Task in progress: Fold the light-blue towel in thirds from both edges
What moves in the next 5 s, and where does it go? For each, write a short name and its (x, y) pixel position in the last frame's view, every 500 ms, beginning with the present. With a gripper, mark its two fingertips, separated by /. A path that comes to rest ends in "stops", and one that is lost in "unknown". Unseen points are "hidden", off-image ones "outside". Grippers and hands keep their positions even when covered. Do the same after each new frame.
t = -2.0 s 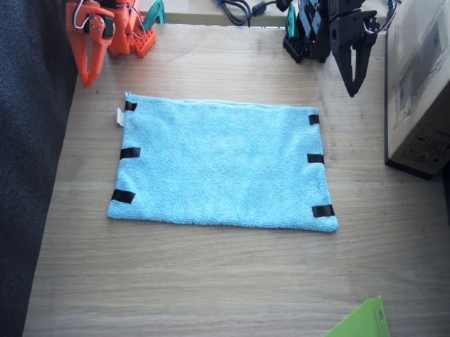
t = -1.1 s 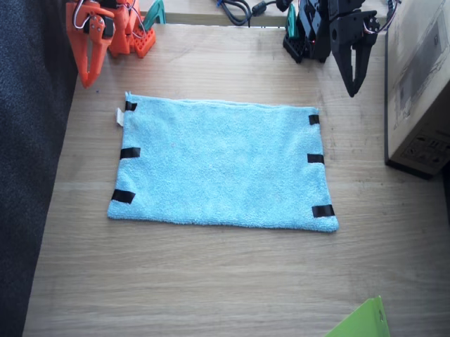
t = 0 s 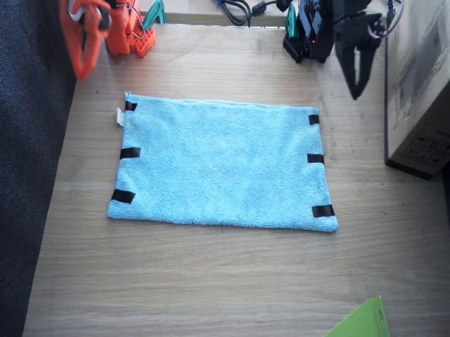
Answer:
left gripper: (79, 79)/(83, 79) (86, 102)/(89, 100) (108, 123)/(117, 121) (116, 130)/(131, 124) (118, 134)/(136, 126) (120, 140)/(138, 133) (118, 142)/(135, 135) stops
right gripper: (354, 100)/(357, 98) (365, 112)/(368, 110) (341, 127)/(348, 126) (333, 129)/(350, 130) (332, 126)/(350, 127) (332, 124)/(350, 125) (333, 120)/(351, 122) (332, 118)/(350, 120) (327, 122)/(345, 125) (319, 132)/(338, 136) (313, 137)/(332, 142)

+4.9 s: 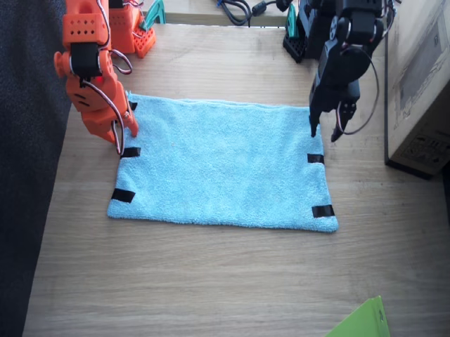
light-blue towel: (222, 165) (222, 165) (222, 165) (222, 165) (222, 164) (222, 164) (222, 163) (224, 162) (229, 162) (240, 162) (245, 163)
left gripper: (116, 143)/(134, 136) (116, 143)/(134, 136) (116, 143)/(134, 136) (117, 144)/(134, 136) (120, 142)/(134, 136) (124, 140)/(133, 136) (127, 137)/(133, 135) (131, 129)/(137, 126) (149, 121)/(155, 117) (178, 126)/(182, 122) (195, 133)/(201, 126)
right gripper: (313, 137)/(333, 141) (312, 139)/(331, 144) (311, 137)/(329, 140) (310, 136)/(327, 140) (310, 134)/(322, 136) (310, 132)/(317, 132) (309, 130)/(314, 129) stops

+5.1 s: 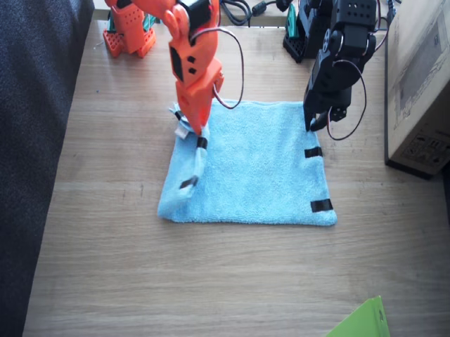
light-blue towel: (245, 164) (245, 162) (245, 162) (242, 161) (239, 160) (230, 160) (222, 158) (220, 157) stops
left gripper: (198, 134)/(204, 127) (218, 120)/(228, 103) (183, 138)/(198, 124) (168, 146)/(184, 132) (166, 147)/(182, 133) (166, 147)/(183, 133) (163, 148)/(180, 135) (164, 148)/(181, 135) (160, 145)/(176, 132) (135, 128)/(147, 119) (111, 111)/(118, 106)
right gripper: (307, 131)/(312, 130) (307, 131)/(312, 131) (305, 127)/(310, 127) (292, 114)/(298, 114) (284, 102)/(289, 102) (259, 100)/(263, 102) (236, 95)/(240, 98) (224, 95)/(230, 102) (231, 96)/(242, 115) (278, 102)/(286, 113) (325, 109)/(330, 111)

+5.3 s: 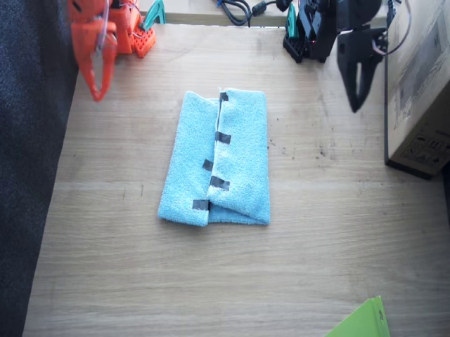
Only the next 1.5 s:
left gripper: (96, 100)/(101, 98) (88, 91)/(92, 90) (83, 86)/(87, 86) (82, 85)/(85, 85)
right gripper: (354, 112)/(356, 110) (352, 102)/(354, 100) (351, 98)/(354, 96) (352, 98)/(354, 96)

